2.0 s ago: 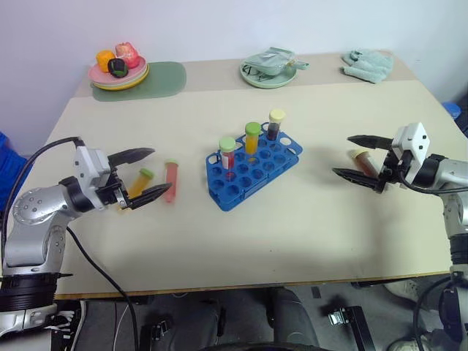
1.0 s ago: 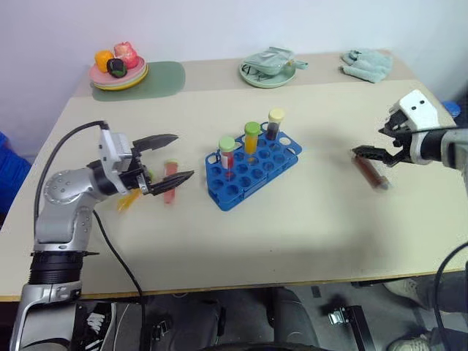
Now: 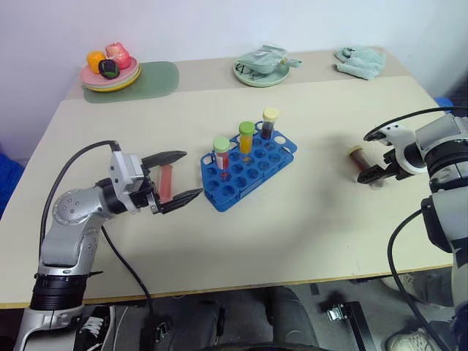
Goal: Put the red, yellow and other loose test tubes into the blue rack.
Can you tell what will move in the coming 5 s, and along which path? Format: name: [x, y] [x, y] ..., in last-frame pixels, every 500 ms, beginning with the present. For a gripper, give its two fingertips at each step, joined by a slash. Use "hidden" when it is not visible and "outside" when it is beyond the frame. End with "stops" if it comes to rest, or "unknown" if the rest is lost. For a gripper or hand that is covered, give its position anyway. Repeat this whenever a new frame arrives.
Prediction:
brown liquid test tube with cream cap: [366, 167] [363, 154] [340, 105] [294, 121] [283, 131] [279, 134] [278, 143] [282, 142] stops
yellow liquid test tube with green cap: [129, 194] [129, 194] [128, 194] [123, 196] [119, 198] [119, 198] [120, 198] [123, 197] [129, 194] [127, 195] [125, 196]
left gripper: [187, 153]/[203, 189] [186, 151]/[203, 187] [183, 144]/[200, 180] [181, 141]/[197, 177] [181, 143]/[197, 178] [180, 142]/[196, 178] [178, 142]/[194, 177] [160, 144]/[179, 176] [109, 150]/[135, 170] [115, 175]/[129, 186] [123, 191]/[129, 198]
right gripper: [363, 174]/[357, 181] [364, 160]/[359, 165] [340, 116]/[328, 121] [299, 128]/[284, 133] [289, 135]/[274, 140] [289, 134]/[268, 141] [299, 134]/[271, 147] [322, 139]/[302, 163] [316, 133]/[308, 174] [310, 141]/[303, 180] [306, 145]/[299, 183]

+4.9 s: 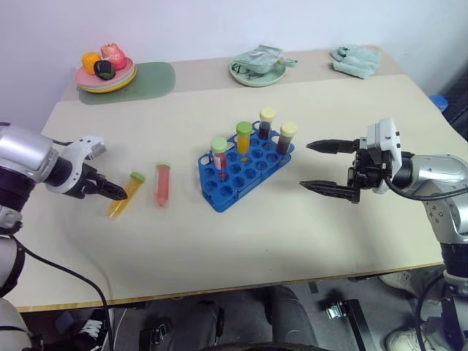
brown liquid test tube with cream cap: [283, 143] [285, 143] [286, 143] [287, 143] [288, 143] [290, 144] [292, 145] [294, 145] stops
yellow liquid test tube with green cap: [125, 196] [127, 194] [125, 192] [120, 136] [164, 87] [223, 112] [282, 137] [282, 149] [284, 154] [284, 151] [277, 156]
red liquid test tube with light green cap: [162, 185] [164, 184] [165, 184] [166, 184] [167, 183] [169, 183] [171, 182] stops
left gripper: [122, 190]/[128, 197] [128, 196]/[134, 203] [127, 196]/[132, 200] [124, 140]/[129, 145] [164, 93]/[174, 101] [219, 115]/[230, 125] [275, 137]/[286, 148] [275, 148]/[287, 159] [279, 152]/[291, 162] [278, 149]/[290, 160] [269, 149]/[294, 165]
right gripper: [306, 146]/[299, 183] [306, 145]/[299, 182] [306, 145]/[298, 182] [310, 151]/[304, 187] [318, 152]/[311, 189] [329, 153]/[321, 188] [341, 153]/[331, 186] [346, 158]/[337, 192] stops

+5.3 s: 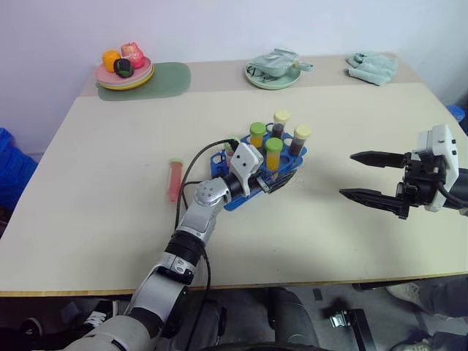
brown liquid test tube with cream cap: [297, 145] [297, 145] [292, 156] [291, 159] [290, 159] [288, 159] [286, 158] [285, 158] [286, 155] stops
yellow liquid test tube with green cap: [273, 161] [273, 160] [271, 169] [271, 171] [269, 171] [268, 171] [265, 171] [265, 171] [266, 169] stops
red liquid test tube with light green cap: [175, 181] [175, 181] [177, 190] [178, 192] [177, 193] [175, 194] [173, 194] [173, 194] [164, 157] [172, 121] [241, 134]
left gripper: [263, 149]/[298, 170] [268, 136]/[299, 161] [214, 90]/[244, 120] [165, 137]/[178, 146] [162, 167]/[169, 172] [161, 164]/[172, 176] [173, 176]/[181, 188] [176, 190]/[181, 197] [163, 160]/[173, 164] [165, 128]/[181, 132] [233, 136]/[247, 148]
right gripper: [350, 156]/[339, 191] [348, 154]/[337, 189] [346, 151]/[336, 186] [341, 151]/[332, 184] [339, 150]/[330, 184] [334, 150]/[325, 183] [332, 150]/[323, 183] [333, 151]/[323, 183] [333, 151]/[323, 184] [333, 150]/[324, 183] [338, 150]/[328, 183]

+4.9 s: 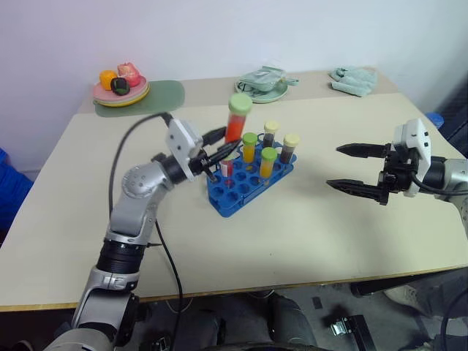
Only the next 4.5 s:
red liquid test tube with light green cap: [235, 126] [257, 160] [255, 170] [255, 173] [252, 172] [252, 173] [250, 172] [247, 173] [249, 182] [249, 181]
left gripper: [227, 129]/[242, 140] [250, 159]/[261, 173] [247, 169]/[258, 182] [246, 173]/[256, 186] [243, 173]/[253, 186] [244, 175]/[253, 187] [240, 175]/[253, 186] [236, 175]/[253, 186] [224, 169]/[245, 195] [188, 160]/[209, 189]
right gripper: [336, 149]/[326, 182] [345, 153]/[335, 185] [347, 154]/[336, 187] [348, 155]/[337, 188] [349, 154]/[339, 186] [349, 154]/[339, 186] stops

